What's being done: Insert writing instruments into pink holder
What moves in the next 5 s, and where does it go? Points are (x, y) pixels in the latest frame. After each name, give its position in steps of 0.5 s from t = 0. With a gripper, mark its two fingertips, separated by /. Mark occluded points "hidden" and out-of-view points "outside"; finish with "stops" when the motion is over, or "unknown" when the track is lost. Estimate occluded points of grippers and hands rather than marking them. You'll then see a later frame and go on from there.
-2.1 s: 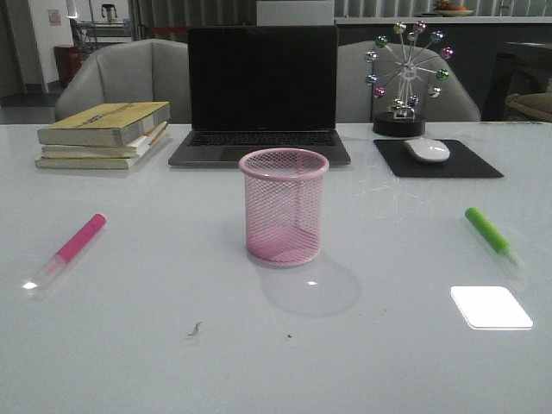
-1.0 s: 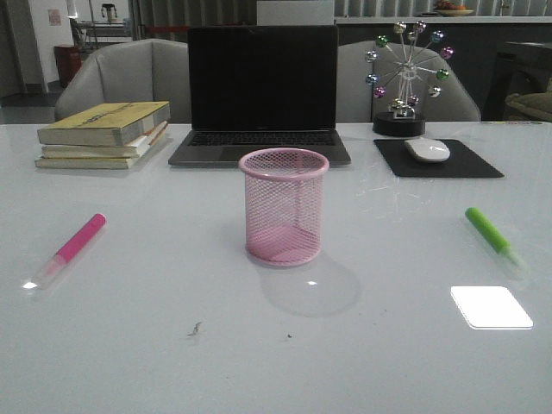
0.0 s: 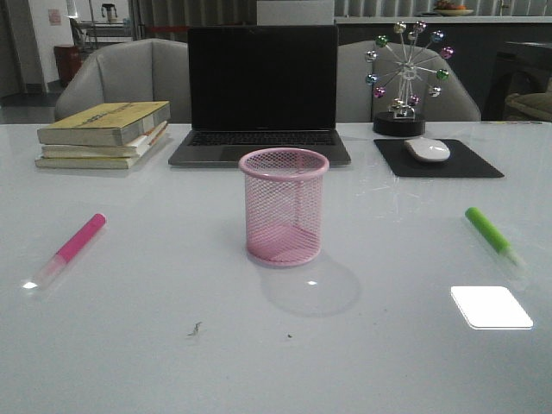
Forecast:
green highlighter pen: (496, 240) (496, 240) (496, 240) (496, 240) (496, 240) (496, 240) (495, 239) (473, 209) (377, 115) (289, 99) (272, 119)
robot's right gripper: outside outside outside (536, 133)/outside (500, 199)/(544, 201) (479, 236)/(521, 237) (476, 245)/(511, 246) (450, 230)/(473, 232) (359, 82)/(380, 83) (259, 77)/(283, 75) (254, 109)/(277, 105)

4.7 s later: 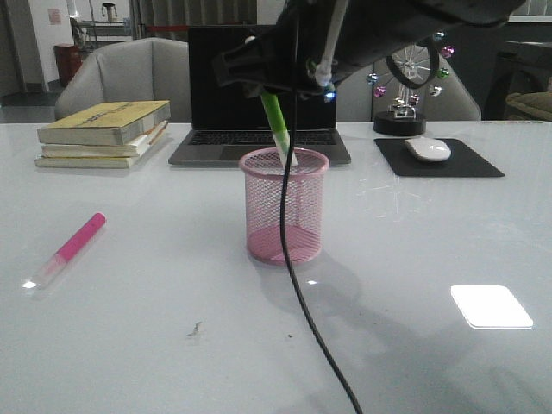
green highlighter pen: (272, 103) (273, 127) (275, 190) stops
robot's left gripper: outside outside outside outside outside outside (36, 82)/(72, 79) (59, 197)/(93, 195) (60, 227)/(93, 224) (56, 226)/(89, 225) (53, 247)/(87, 245)
robot's right gripper: (253, 91)/(277, 88) (253, 113)/(278, 110) (297, 59)/(333, 60) outside outside outside outside outside outside outside outside

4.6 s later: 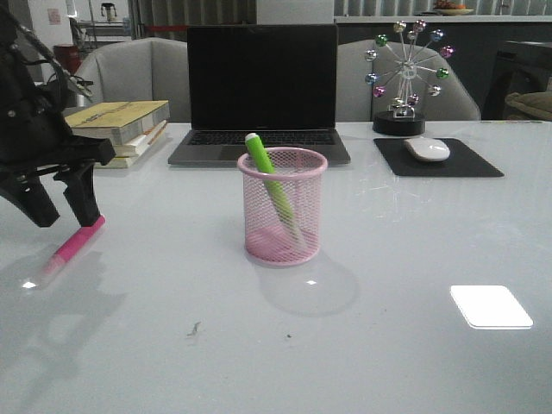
pink highlighter pen: (69, 251) (65, 249) (60, 247) (101, 211) (182, 56) (272, 42) (296, 101) (295, 137) (284, 191) stops
robot's left gripper: (55, 226)/(88, 225) (54, 248)/(87, 247) (64, 249)/(80, 249) (102, 226)/(117, 227) (185, 28)/(200, 27) (289, 12)/(307, 10) (301, 106)/(319, 106) (316, 108)/(342, 107) (277, 12)/(325, 8) outside outside

